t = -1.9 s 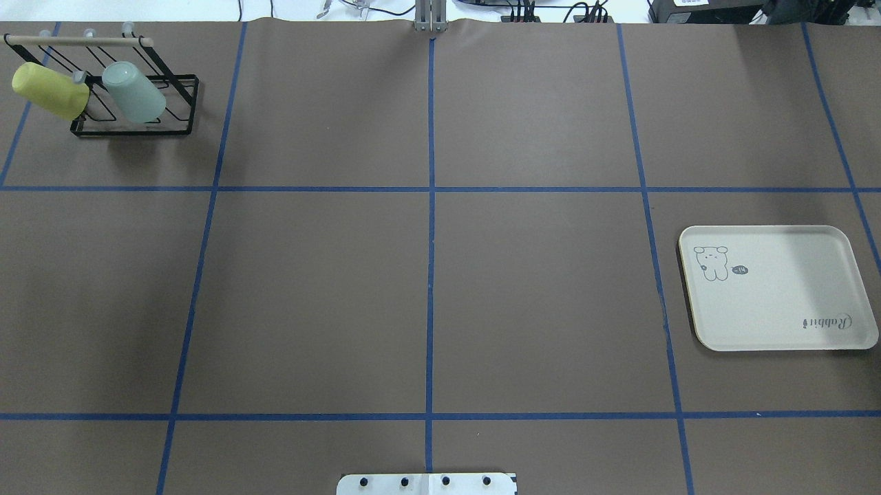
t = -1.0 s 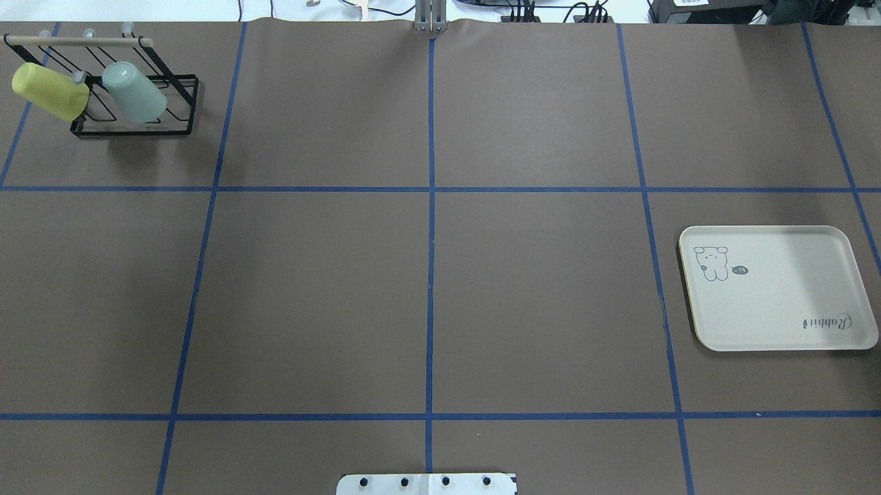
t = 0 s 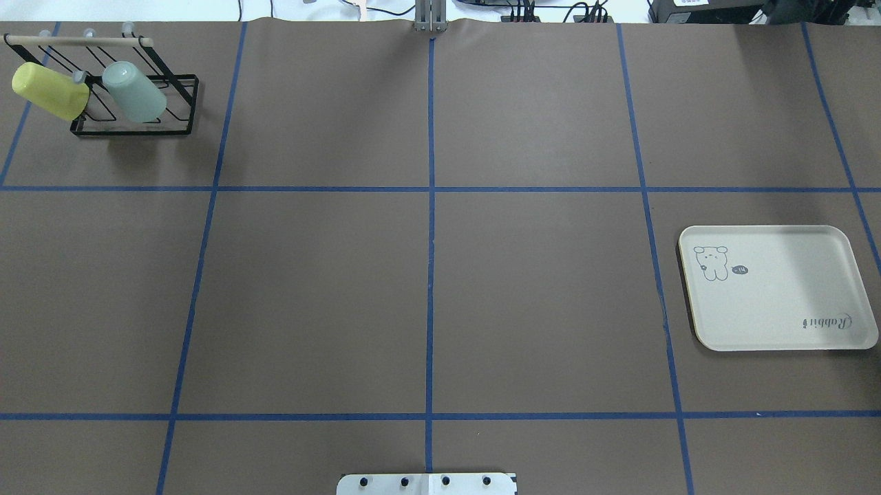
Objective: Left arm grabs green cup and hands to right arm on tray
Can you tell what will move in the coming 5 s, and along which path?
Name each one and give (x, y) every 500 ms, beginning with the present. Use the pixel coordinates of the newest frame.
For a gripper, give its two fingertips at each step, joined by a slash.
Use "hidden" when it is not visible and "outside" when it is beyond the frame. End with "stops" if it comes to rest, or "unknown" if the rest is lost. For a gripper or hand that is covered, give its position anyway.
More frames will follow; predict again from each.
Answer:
robot's left gripper: outside outside/(54, 28) (52, 53)/(109, 45) (75, 65)/(131, 60) (90, 77)/(145, 73) (95, 84)/(149, 81) (99, 87)/(151, 84) (100, 87)/(152, 85) (104, 85)/(153, 83) (107, 83)/(154, 81) (104, 73)/(143, 71)
robot's right gripper: outside outside outside (836, 77)/outside (779, 69)/(830, 68) (763, 56)/(812, 58) (750, 39)/(797, 46) (734, 24)/(777, 39) (728, 16)/(768, 38) (720, 7)/(758, 34) (718, 6)/(757, 33)

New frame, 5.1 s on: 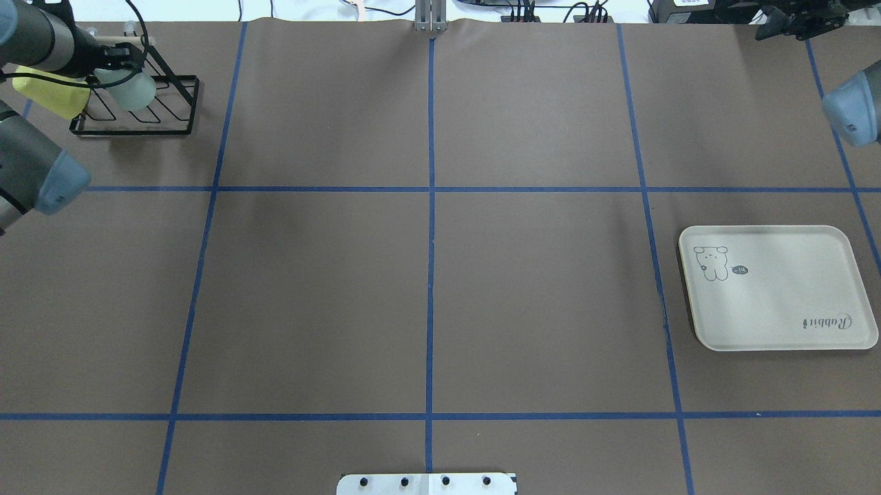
pale green cup: (124, 80) (115, 67) (119, 67) (109, 51) (98, 39) (86, 21) (78, 8) (120, 9) (205, 22) (287, 42) (367, 68)
robot's left gripper: (99, 68)/(137, 65) (83, 51)/(122, 50) (91, 52)/(129, 50) (80, 36)/(119, 33) (58, 14)/(98, 10) (53, 4)/outside outside outside (164, 10)/outside (271, 61)/(289, 10) (345, 85)/(359, 24)
robot's right gripper: (718, 6)/(756, 33) (711, 10)/(748, 37) (701, 15)/(737, 42) (686, 1)/(720, 30) outside/(718, 27) (702, 44)/(728, 62) (671, 94)/(690, 110) (663, 96)/(672, 122) (652, 97)/(647, 133) (619, 127)/(603, 163) (574, 140)/(558, 176)

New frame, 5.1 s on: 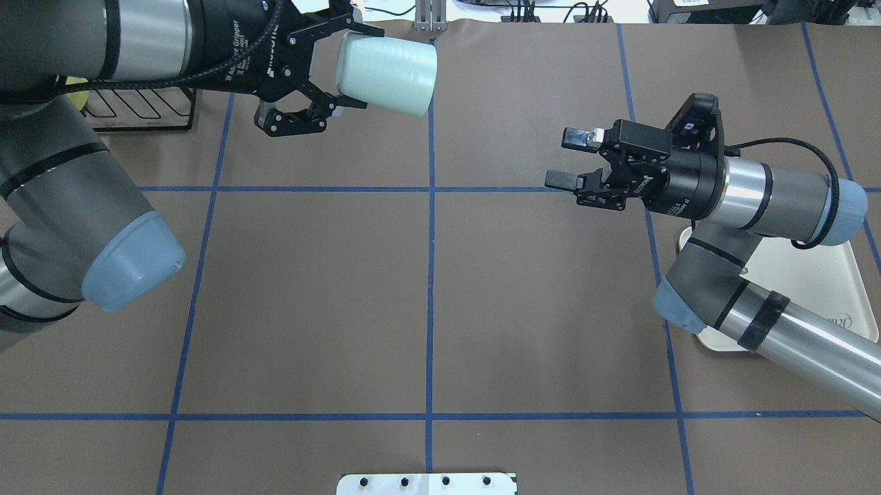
pale green cup: (387, 74) (410, 92) (433, 109) (455, 125) (460, 128) (465, 130) (471, 138) (478, 149) (485, 157) stops
robot's left gripper: (358, 94)/(373, 33) (389, 125)/(406, 63) (405, 130)/(421, 67) (428, 149)/(445, 88) (436, 156)/(452, 96) (441, 155)/(454, 97) (446, 157)/(457, 99) (454, 172)/(466, 114) (461, 181)/(474, 124) stops
robot's right gripper: (563, 139)/(548, 176) (537, 138)/(523, 175) (522, 144)/(508, 181) (517, 145)/(504, 180) (516, 145)/(504, 180) (515, 145)/(503, 180) (515, 145)/(503, 180) (514, 146)/(503, 180) (512, 146)/(502, 179) (506, 148)/(497, 177) (499, 146)/(491, 172)

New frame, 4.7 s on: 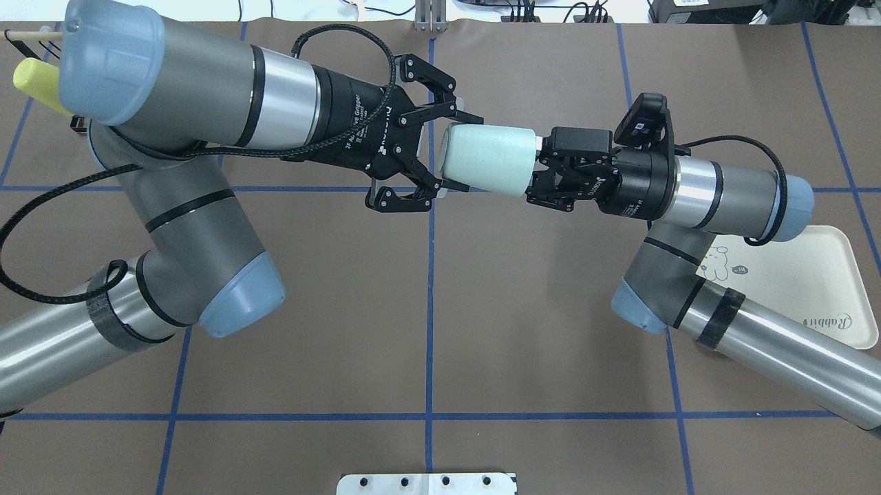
pale green cup: (489, 159) (490, 161) (490, 162) (487, 163) (484, 163) (482, 156) (484, 147) (496, 138) (533, 96) (561, 64) (606, 49)
robot's left gripper: (463, 183)/(476, 125) (464, 184)/(477, 127) (466, 186)/(478, 129) (466, 188)/(479, 131) (464, 188)/(477, 132) (458, 195)/(475, 123) (455, 198)/(473, 118) (454, 197)/(471, 118) (451, 195)/(470, 116) (431, 170)/(460, 97) (358, 124)/(393, 63)
robot's right gripper: (503, 147)/(495, 175) (498, 146)/(490, 171) (495, 144)/(488, 167) (493, 145)/(487, 165) (491, 148)/(487, 163) (488, 150)/(487, 156) (489, 153)/(489, 155) (501, 148)/(501, 150) (540, 111)/(540, 113) (567, 71)/(567, 73) (624, 51)/(626, 52)

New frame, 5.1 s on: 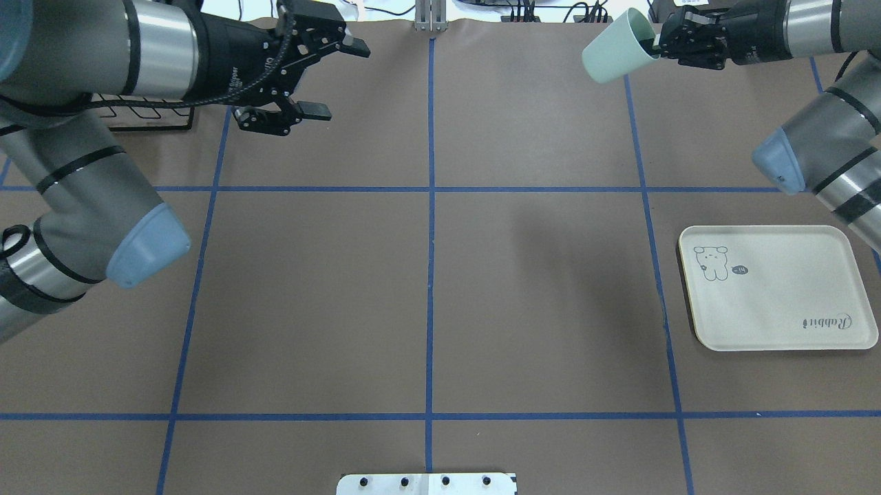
pale green cup: (619, 47) (677, 84) (738, 129) (797, 186) (812, 211) (805, 234) (789, 251) (782, 261) stops
robot's left gripper: (332, 110)/(367, 53) (209, 50)/(252, 19) (65, 28)/(120, 23) outside/(19, 70) outside outside outside outside outside outside outside
robot's right gripper: (638, 51)/(640, 53) (692, 80)/(694, 81) (764, 122)/(767, 121) (816, 174)/(819, 174) (833, 202)/(836, 201) (828, 225)/(830, 225) (807, 243)/(810, 243) (802, 253)/(805, 252) (794, 255)/(817, 252) (806, 235)/(850, 233) (849, 173)/outside

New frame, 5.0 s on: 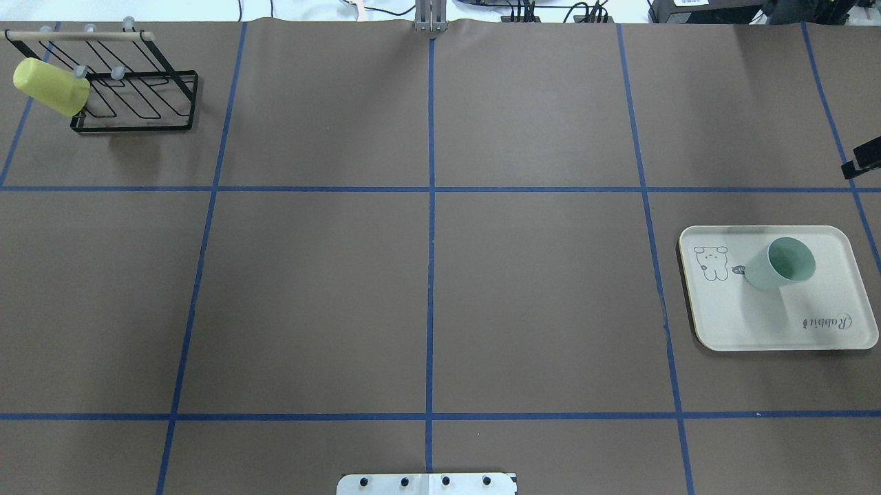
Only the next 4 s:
robot's right gripper: (844, 176)/outside outside outside outside outside outside outside outside outside

